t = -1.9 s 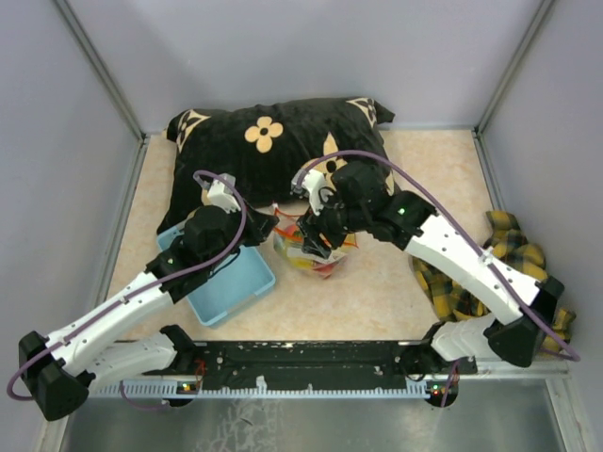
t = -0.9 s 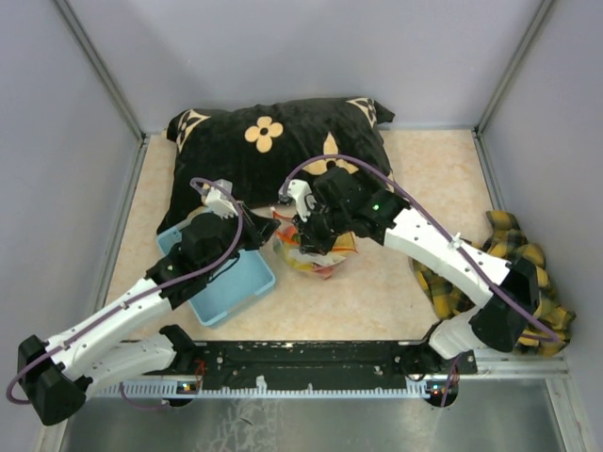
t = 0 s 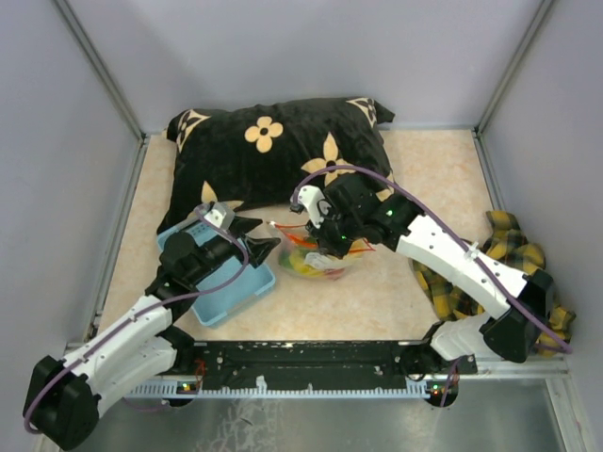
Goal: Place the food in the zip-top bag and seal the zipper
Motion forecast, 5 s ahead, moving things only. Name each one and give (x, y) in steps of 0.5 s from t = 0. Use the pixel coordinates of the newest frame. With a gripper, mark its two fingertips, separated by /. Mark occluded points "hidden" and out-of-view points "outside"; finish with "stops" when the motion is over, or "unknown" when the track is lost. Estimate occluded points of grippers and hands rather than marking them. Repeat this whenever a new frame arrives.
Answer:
clear zip-top bag with toy food: (319, 251) (321, 252) (315, 252) (311, 258) (306, 265) (298, 258) (296, 259) stops
light blue plastic basket: (217, 266) (217, 266) (217, 266) (215, 266) (211, 266) (204, 266) stops
robot's left gripper: (262, 221)/(279, 238) (274, 226)/(282, 247) (288, 237)/(288, 239) (281, 238)/(282, 240) (282, 241)/(282, 243) (288, 227)/(288, 229) (289, 234)/(289, 236) (288, 235)/(288, 237) (288, 237)/(288, 239) (286, 235)/(287, 242) (286, 242)/(286, 242)
robot's right gripper: (320, 251)/(320, 250) (322, 252)/(322, 252) (324, 251)/(324, 251) (326, 233)/(327, 231) (307, 241)/(314, 222) (286, 228)/(292, 203) (273, 228)/(274, 212) (274, 229)/(274, 223) stops

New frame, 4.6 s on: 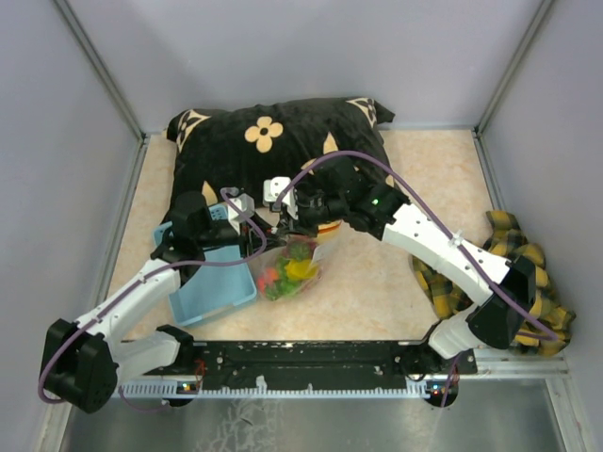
clear zip-top bag with toy food: (295, 262) (295, 262) (295, 262) (297, 261) (305, 255) (322, 252) (319, 247) (315, 243) (312, 243) (312, 245) (311, 251)
robot's left gripper: (286, 236)/(287, 243) (286, 242)/(286, 242) (286, 243)/(286, 243) (285, 242)/(285, 242) (284, 235)/(284, 235) (286, 224)/(286, 224) (279, 215)/(279, 215) (273, 209)/(273, 209) (267, 208)/(267, 208) (255, 204)/(264, 208) (216, 196)/(244, 202)
robot's right gripper: (277, 230)/(277, 229) (275, 232)/(275, 225) (274, 232)/(274, 231) (291, 230)/(291, 229) (311, 225)/(311, 224) (328, 225)/(328, 224) (338, 229)/(338, 228) (351, 234)/(352, 233) (360, 240)/(361, 239) (360, 243)/(365, 239) (372, 232)/(398, 218)

